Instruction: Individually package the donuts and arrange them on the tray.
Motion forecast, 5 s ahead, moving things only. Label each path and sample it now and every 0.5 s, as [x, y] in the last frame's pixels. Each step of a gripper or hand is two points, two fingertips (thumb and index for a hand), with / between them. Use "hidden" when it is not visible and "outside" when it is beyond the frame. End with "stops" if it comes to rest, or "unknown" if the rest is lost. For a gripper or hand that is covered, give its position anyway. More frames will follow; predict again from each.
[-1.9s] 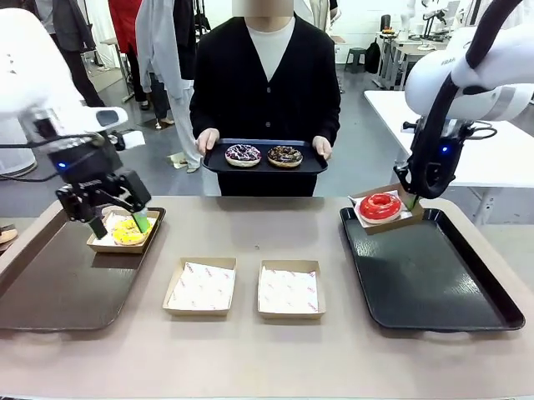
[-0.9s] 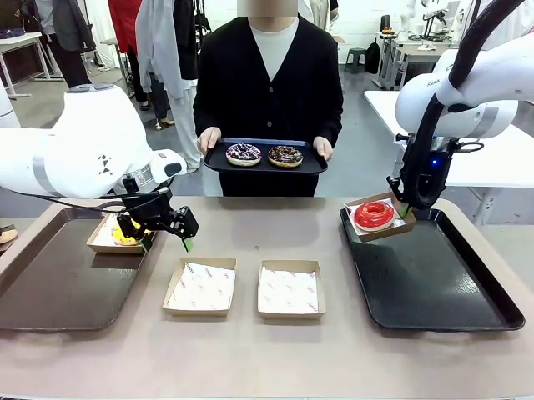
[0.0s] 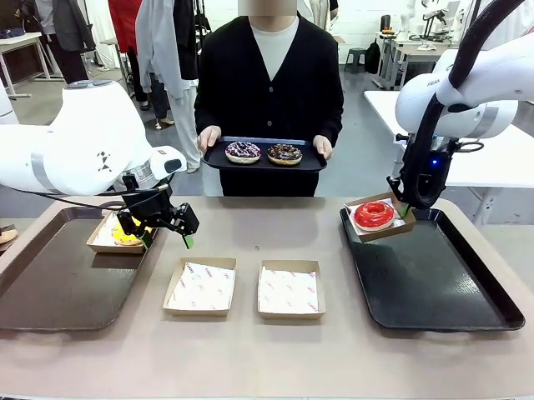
red glazed donut: [375, 216] [380, 218] [379, 221] [377, 224] [373, 223] [371, 222] [371, 224] [370, 227] stops
paper-lined cardboard box: [380, 217] [386, 219] [384, 222] [381, 226] [378, 223] [376, 223] [375, 225] [374, 227] stops
robot's left gripper: [189, 245]/[151, 245] [189, 253]/[147, 256] [193, 267]/[149, 273] [197, 271]/[154, 277] [194, 270]/[152, 277] [198, 275]/[157, 277] [196, 275]/[155, 276] [196, 276]/[156, 277] [182, 282]/[171, 282] [181, 283]/[172, 284] [177, 283]/[176, 283]
robot's right gripper: [405, 214]/[404, 214] [412, 216]/[411, 216] [410, 222]/[410, 222] [407, 222]/[407, 222] [403, 220]/[402, 220] [401, 219]/[400, 219] [400, 219]/[400, 219] [407, 218]/[392, 217] [410, 219]/[387, 217] [417, 216]/[382, 213] [417, 216]/[382, 213]

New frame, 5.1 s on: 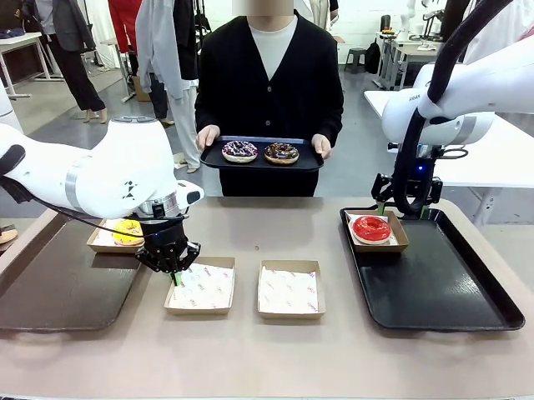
paper-lined cardboard box: [201, 285] [204, 274] [208, 238] [210, 200] [214, 185] [214, 188] [214, 192] stops
white-drizzled sprinkle donut: [239, 151] [239, 149] [239, 148] [239, 148] [239, 149] [242, 148] [244, 143] [240, 144] [230, 163] [220, 182] [214, 194]
hand on the left: [209, 145]/[203, 152] [208, 144]/[202, 150] [208, 142]/[202, 149] [208, 138]/[200, 145] [207, 132]/[196, 138] [245, 128]/[236, 138] [260, 142]/[253, 148] [255, 136]/[248, 141] [240, 136]/[233, 140] [225, 136]/[217, 140] [211, 139]/[203, 144]
robot's left gripper: [176, 283]/[176, 283] [176, 281]/[175, 281] [180, 229]/[179, 229] [181, 197]/[180, 197] [186, 182]/[186, 182] stops
robot's right gripper: [417, 216]/[382, 213] [417, 215]/[382, 212] [438, 193]/[407, 178] [482, 192]/[474, 161] [501, 222]/[505, 186] [504, 227]/[509, 191] stops

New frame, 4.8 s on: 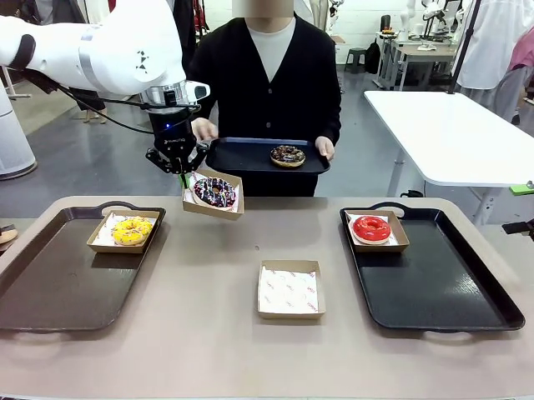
paper-lined cardboard box: [213, 193] [213, 193] [213, 194] [182, 192] [122, 223] [100, 234] [105, 230] [102, 232] [94, 236] [78, 246] [67, 259]
white-drizzled sprinkle donut: [214, 194] [214, 194] [214, 194] [187, 194] [132, 226] [110, 239] [117, 231] [115, 235] [108, 241] [91, 252] [80, 263]
chocolate sprinkle donut: [287, 156] [279, 157] [275, 158] [278, 157] [286, 156] stops
small black serving tray: [268, 156] [260, 157] [257, 158] [259, 157] [266, 156] stops
hand on the left: [216, 136]/[208, 140] [204, 143]/[197, 151] [199, 146]/[193, 156] [201, 150]/[195, 157] [209, 148]/[204, 155] stops
hand on the right: [323, 154]/[329, 160] [315, 155]/[321, 160] [311, 157]/[318, 162] [314, 155]/[320, 161] [323, 154]/[329, 160] [324, 154]/[330, 160] [325, 153]/[331, 159] [325, 152]/[331, 158] [325, 152]/[330, 157] [325, 152]/[330, 157] outside
robot's left gripper: [186, 186]/[186, 186] [186, 186]/[186, 186] [186, 186]/[185, 186] [155, 182]/[155, 182] [99, 211]/[99, 211] [73, 227]/[72, 227] [85, 216]/[85, 216] [75, 228]/[75, 228] [75, 228]/[74, 228] [54, 236]/[53, 236] [42, 251]/[41, 251]
robot's right gripper: [506, 228]/[511, 191] [506, 228]/[511, 191] [505, 228]/[509, 192] [470, 214]/[455, 184] [399, 225]/[363, 209] [359, 252]/[319, 243] [347, 266]/[308, 258] [347, 264]/[308, 256] [347, 265]/[308, 257] [343, 282]/[300, 283] [338, 284]/[296, 284]

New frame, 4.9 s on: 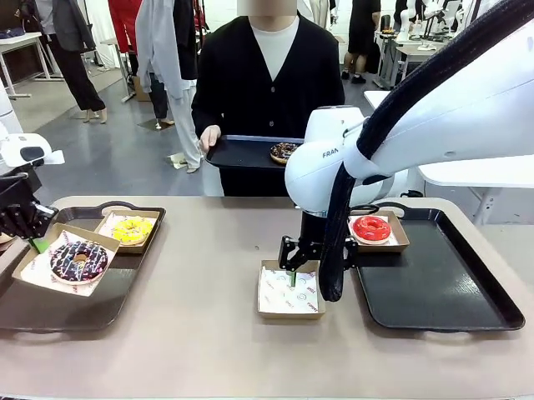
paper-lined cardboard box: [66, 258] [70, 264] [74, 271] [77, 279] [78, 282] [76, 283] [74, 286] stops
paper-lined cardboard box: [291, 289] [291, 289] [291, 289] [291, 289] [291, 289] [290, 289] [290, 289] [289, 289] [287, 283] [284, 237] [285, 192]
white-drizzled sprinkle donut: [79, 262] [82, 267] [86, 273] [88, 280] [88, 283] [87, 284] stops
hand on the left: [211, 145]/[205, 152] [211, 145]/[205, 152] [210, 145]/[204, 152] [210, 145]/[204, 152] [211, 146]/[205, 153] [212, 145]/[206, 153] [212, 145]/[206, 152] [212, 144]/[206, 151] [212, 143]/[206, 151] [211, 139]/[206, 151] [220, 132]/[215, 151]
robot's left gripper: [42, 249]/[42, 248] [44, 255]/[44, 255] [50, 261]/[50, 261] [53, 270]/[52, 270] [53, 272]/[52, 272] [59, 271]/[44, 272] [61, 271]/[41, 272] [68, 266]/[30, 267] [72, 259]/[32, 263] [32, 204]/[14, 231] outside
robot's right gripper: [337, 284]/[294, 285] [338, 285]/[296, 284] [343, 290]/[301, 287] [342, 288]/[301, 286] [325, 290]/[314, 289] [323, 290]/[316, 290] [320, 290]/[319, 290] [319, 290]/[319, 290] [317, 285]/[317, 285] [317, 225]/[316, 225] [315, 187]/[314, 187]

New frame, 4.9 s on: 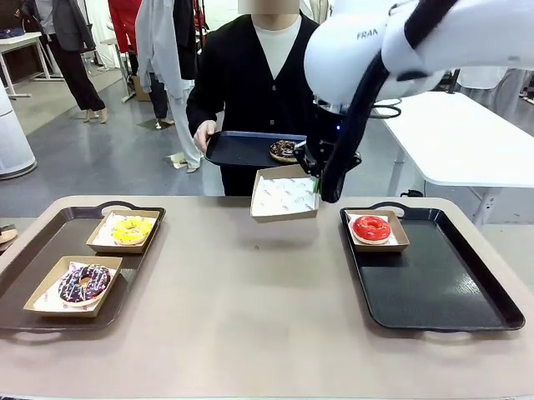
paper-lined cardboard box: [285, 193] [285, 189] [284, 186] [283, 185] [283, 185] [283, 185] [283, 185] [283, 187] [283, 187] [293, 185] [358, 198]
chocolate sprinkle donut: [286, 151] [285, 150] [283, 150] [281, 144] [273, 138] [272, 160] [282, 182] [283, 184] [283, 185] [291, 184] [348, 197]
small black serving tray: [267, 150] [265, 150] [264, 150] [264, 151] [263, 151] [263, 153] [263, 155] [259, 156] [253, 158] [249, 159] [254, 158]
hand on the left: [210, 133]/[205, 153] [258, 128]/[253, 140] [287, 133]/[286, 141] [289, 138]/[289, 148] [286, 131]/[278, 140] [285, 150]/[279, 161] [278, 159]/[274, 170] [229, 132]/[222, 139] [210, 143]/[202, 150] [194, 152]/[187, 159] [198, 152]/[191, 158]
robot's right gripper: [318, 191]/[317, 191] [311, 180]/[311, 180] [311, 183]/[311, 182] [311, 179]/[311, 179] [311, 179]/[311, 179] [311, 179]/[311, 179] [311, 179]/[311, 179] [311, 179]/[311, 179] [311, 179]/[311, 179] [320, 177]/[320, 177] [395, 176]/[394, 176]

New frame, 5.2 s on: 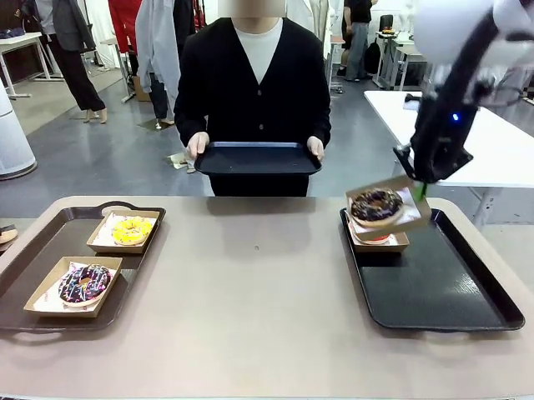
paper-lined cardboard box: [388, 208] [393, 251] [393, 262] [393, 263] [402, 266] [407, 271] [403, 276] stops
chocolate sprinkle donut: [376, 208] [383, 251] [384, 262] [384, 262] [392, 265] [398, 271] [393, 275] stops
small black serving tray: [258, 158] [276, 151] [307, 142] [344, 132] [376, 129] [405, 128] [424, 131] [435, 134] [440, 140] [446, 145] [449, 148]
hand on the left: [200, 152]/[194, 158] [219, 146]/[214, 155] [254, 140]/[255, 149] [306, 135]/[309, 144] [361, 137]/[359, 145] [414, 141]/[407, 149] [435, 141]/[431, 151] [445, 144]/[441, 153] outside outside outside
hand on the right: [315, 154]/[320, 160] [329, 144]/[335, 151] [349, 130]/[355, 135] [367, 117]/[373, 121] [379, 113]/[385, 115] [394, 111]/[400, 113] [405, 116]/[412, 117] [416, 120]/[421, 118] [420, 125]/[426, 123] [425, 130]/[431, 128] [428, 132]/[434, 131]
robot's right gripper: [418, 196]/[418, 196] [426, 247]/[425, 247] [425, 256]/[424, 256] [425, 255]/[424, 255] [433, 257]/[432, 257] [439, 264]/[438, 264] [437, 270]/[426, 269] [450, 265]/[416, 262] [457, 257]/[417, 254] stops

